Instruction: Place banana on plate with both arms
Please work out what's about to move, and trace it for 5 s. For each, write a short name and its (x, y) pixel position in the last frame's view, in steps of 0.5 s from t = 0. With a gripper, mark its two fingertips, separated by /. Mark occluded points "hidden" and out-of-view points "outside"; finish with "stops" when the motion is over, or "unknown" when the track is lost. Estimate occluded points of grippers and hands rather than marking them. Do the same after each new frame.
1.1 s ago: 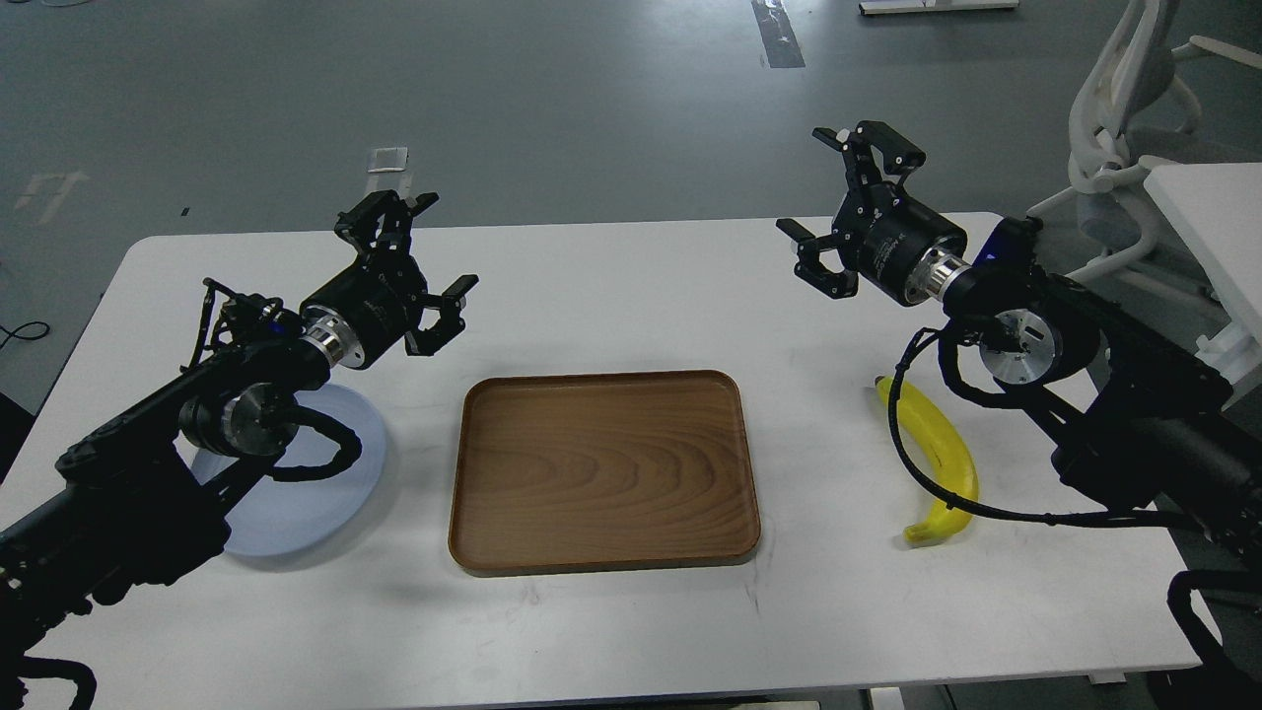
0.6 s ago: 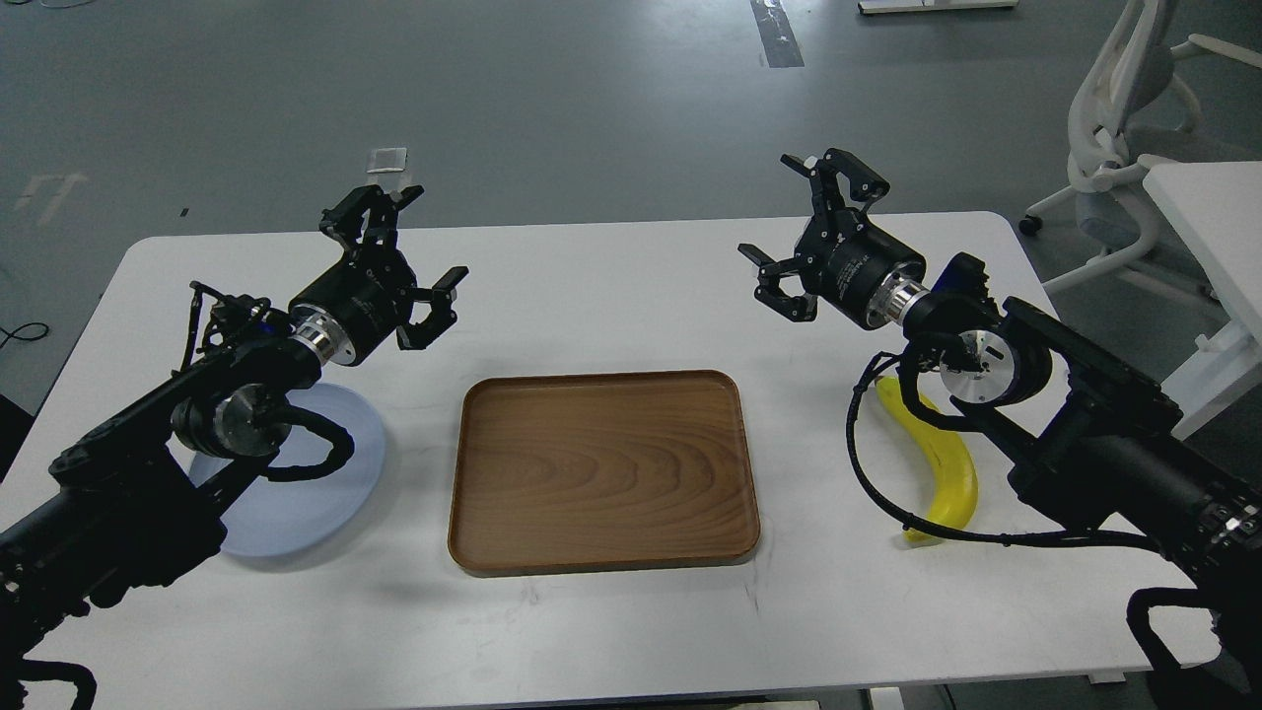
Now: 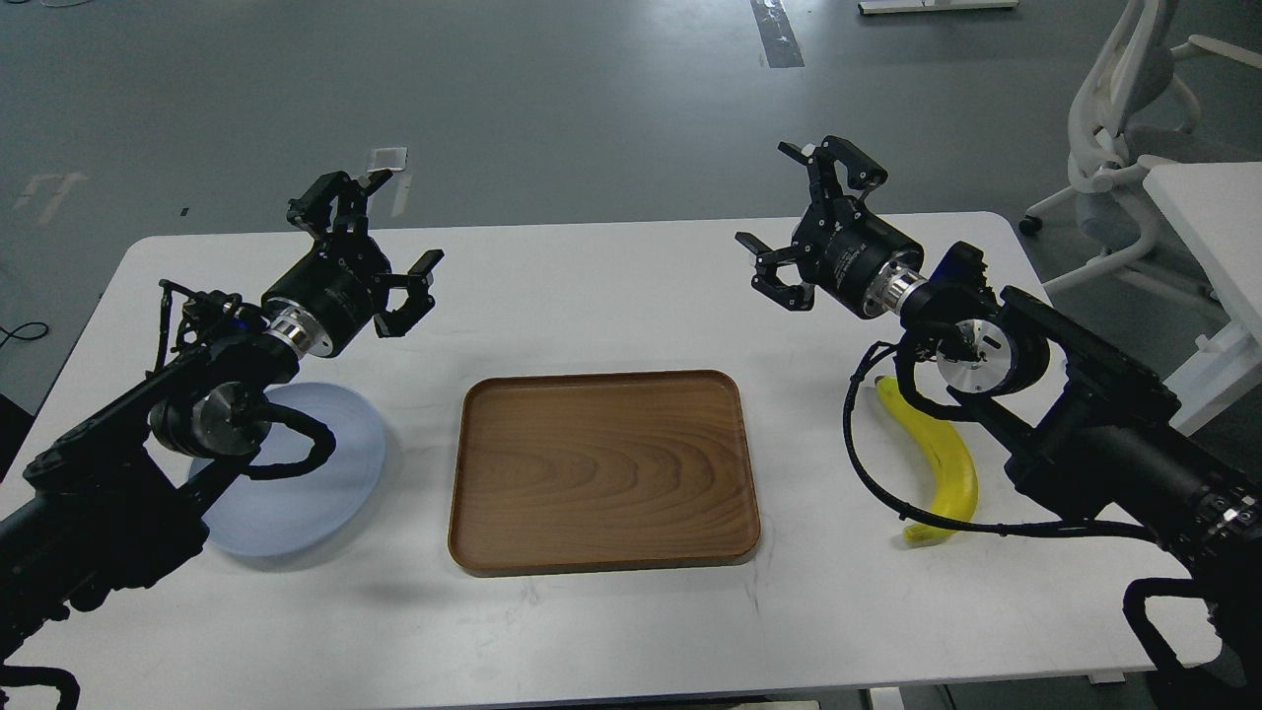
light blue plate: (288, 469) (288, 469) (288, 469) (288, 469) (288, 469) (288, 469) (288, 469) (288, 469) (298, 455) (445, 440) (615, 449)
robot's left gripper: (377, 167)/(429, 239) (371, 157)/(426, 230) (370, 153)/(425, 225) (405, 128)/(395, 189) (247, 296)/(177, 298) (226, 422)/(153, 417) (230, 457)/(161, 454) (210, 472)/(210, 472) (199, 437)/(199, 437) (426, 333)/(426, 333) (575, 374)/(575, 374)
robot's right gripper: (785, 147)/(743, 229) (772, 118)/(735, 203) (761, 119)/(725, 204) (760, 136)/(727, 220) (774, 153)/(740, 234) (780, 152)/(746, 234) (794, 163)/(760, 243) (795, 172)/(761, 252) (796, 175)/(762, 254) (814, 157)/(777, 237) (854, 142)/(814, 223)

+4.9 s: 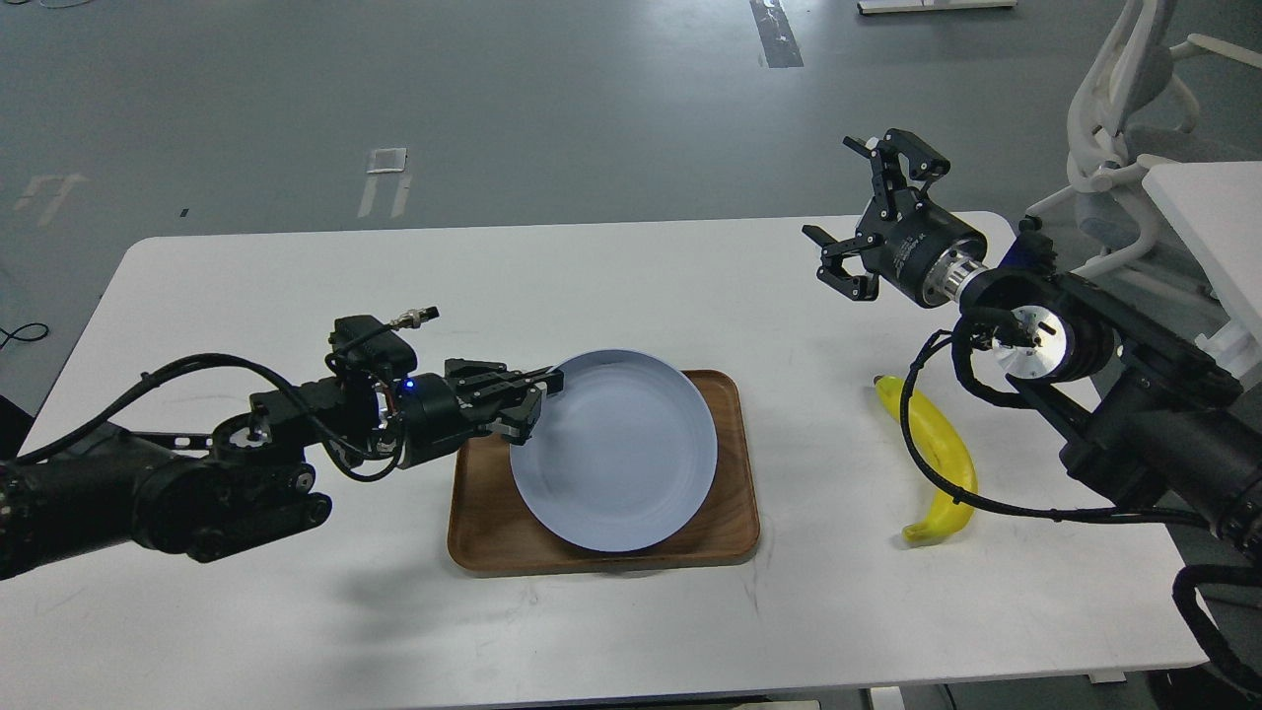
yellow banana: (943, 458) (943, 458) (943, 458) (943, 458) (943, 458) (946, 458) (946, 458) (922, 426) (795, 342) (693, 399) (654, 415)
robot's left gripper: (559, 378)/(559, 378) (587, 380)/(579, 375) (597, 394)/(546, 363) (523, 44)/(518, 120) (433, 73)/(466, 161) (407, 57)/(446, 145) (375, 46)/(417, 135) (381, 52)/(421, 140) (372, 47)/(414, 136) (352, 47)/(395, 135) (335, 40)/(379, 129)
robot's right gripper: (849, 143)/(809, 223) (868, 145)/(826, 225) (869, 147)/(827, 226) (874, 180)/(888, 249) (950, 393)/(1014, 372) (945, 457)/(996, 443) (912, 455)/(961, 440) (923, 417)/(930, 415) (768, 330)/(773, 326) (673, 390)/(677, 384) (630, 425)/(666, 367)

